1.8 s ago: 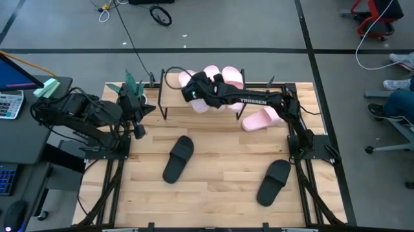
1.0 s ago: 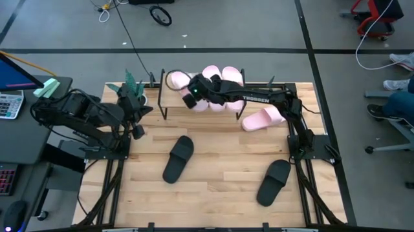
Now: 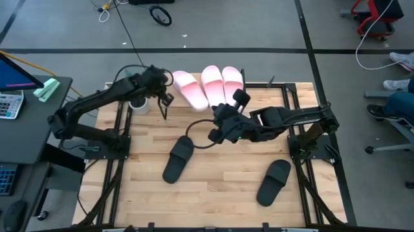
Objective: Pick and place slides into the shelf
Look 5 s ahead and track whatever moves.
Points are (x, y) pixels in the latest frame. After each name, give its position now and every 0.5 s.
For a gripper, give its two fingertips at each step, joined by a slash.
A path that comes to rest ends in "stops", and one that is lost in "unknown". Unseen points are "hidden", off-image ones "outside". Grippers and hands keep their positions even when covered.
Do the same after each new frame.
robot's left gripper: (167, 88)/(167, 88) (174, 87)/(174, 87) (184, 83)/(184, 83) (181, 79)/(181, 79) (175, 81)/(176, 81) (175, 86)/(175, 87) (175, 90)/(175, 91) (173, 95)/(173, 96) stops
robot's right gripper: (213, 106)/(213, 106) (215, 102)/(216, 102) (217, 97)/(217, 97) (225, 102)/(225, 102) (239, 138)/(239, 138) (258, 135)/(260, 134) (259, 126)/(263, 122) (265, 124)/(269, 120) (270, 123)/(275, 119) (268, 118)/(272, 115) (267, 114)/(272, 111)

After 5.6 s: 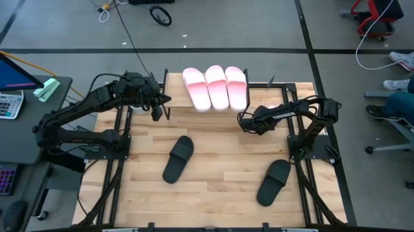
pink slide: (265, 119) (243, 124) (218, 130) (191, 119) (177, 101) (174, 91) (175, 88) (176, 86) stops
robot's left gripper: (171, 99)/(171, 99) (172, 103)/(173, 104) (180, 129)/(180, 132) (178, 133)/(177, 136) (152, 97)/(152, 98) (149, 95)/(149, 96) (149, 97)/(149, 97) (149, 97)/(149, 97) (153, 101)/(153, 102) (161, 91)/(161, 91) (171, 78)/(171, 78)
robot's right gripper: (274, 118)/(277, 116) (264, 136)/(264, 135) (228, 131)/(228, 131) (196, 106)/(196, 106) (183, 89)/(183, 89) (176, 77)/(177, 76) (183, 74)/(183, 74) (183, 75)/(185, 70) (183, 76)/(185, 70) (190, 92)/(192, 87) (202, 93)/(204, 90)

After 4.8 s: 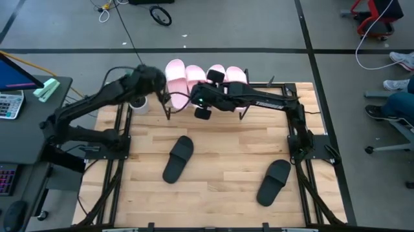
robot's left gripper: (166, 80)/(166, 81) (171, 78)/(171, 78) (173, 76)/(173, 76) (174, 75)/(174, 75) (172, 73)/(172, 73) (170, 67)/(170, 68) (158, 109)/(158, 109) (169, 149)/(168, 152) (176, 149)/(175, 153) (177, 148)/(176, 158) (179, 145)/(179, 152)
robot's right gripper: (200, 94)/(201, 89) (206, 91)/(208, 87) (206, 93)/(208, 89) (206, 93)/(208, 89) (206, 92)/(208, 89) (213, 96)/(215, 92) (223, 133)/(223, 131) (222, 157)/(222, 156) (223, 163)/(224, 162) stops

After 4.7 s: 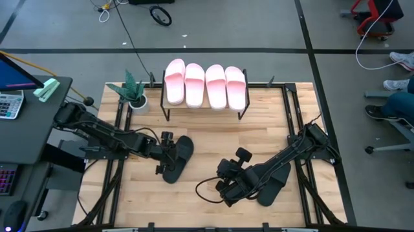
black slide: (179, 159) (187, 156) (206, 150) (221, 143) (226, 143) (228, 143) stops
robot's left gripper: (177, 149)/(176, 158) (181, 141)/(182, 146) (208, 134)/(208, 134) (218, 126)/(220, 129) (223, 124)/(226, 131) (223, 130)/(225, 136) (220, 131)/(221, 137) (189, 126)/(190, 132) (167, 108)/(169, 115) (163, 103)/(166, 109) (163, 103)/(165, 110)
robot's right gripper: (223, 163)/(224, 162) (223, 162)/(223, 162) (226, 158)/(227, 157) (230, 162)/(230, 161) (228, 172)/(228, 171) (231, 173)/(231, 172) (229, 184)/(229, 183) (224, 180)/(224, 180) (232, 179)/(232, 178) (227, 169)/(227, 168) (223, 171)/(223, 165)

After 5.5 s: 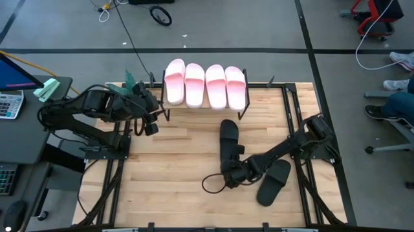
black slide: (229, 142) (229, 142) (228, 137) (227, 124) (228, 111) (230, 107) stops
robot's left gripper: (163, 103)/(165, 110) (162, 104)/(164, 110) (162, 103)/(164, 111) (162, 104)/(164, 110) (162, 104)/(164, 111) (160, 104)/(163, 111) (159, 105)/(162, 111) (156, 106)/(159, 112) stops
robot's right gripper: (224, 165)/(225, 159) (224, 167)/(225, 161) (226, 162)/(227, 159) (223, 141)/(223, 141) (224, 129)/(224, 128) (226, 124)/(226, 122) (222, 129)/(222, 124) (229, 152)/(230, 146) (242, 190)/(245, 184) (264, 209)/(267, 203) (259, 208)/(262, 202)

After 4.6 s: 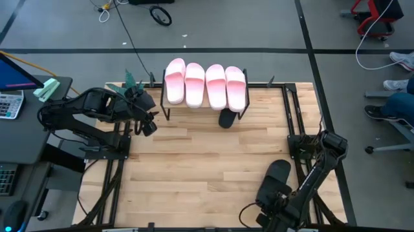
black slide: (274, 182) (273, 183) (274, 183) (274, 184) (255, 181) (232, 173) (204, 146) (209, 121) (210, 115) (210, 109) (210, 108)
robot's right gripper: (264, 206)/(267, 200) (259, 207)/(262, 201) (261, 207)/(264, 201) (261, 205)/(263, 200) (259, 201)/(259, 200) (227, 196)/(227, 196) (199, 164)/(199, 164) (204, 133)/(204, 133) (208, 123)/(209, 121) (207, 138)/(208, 132) (214, 150)/(215, 145)

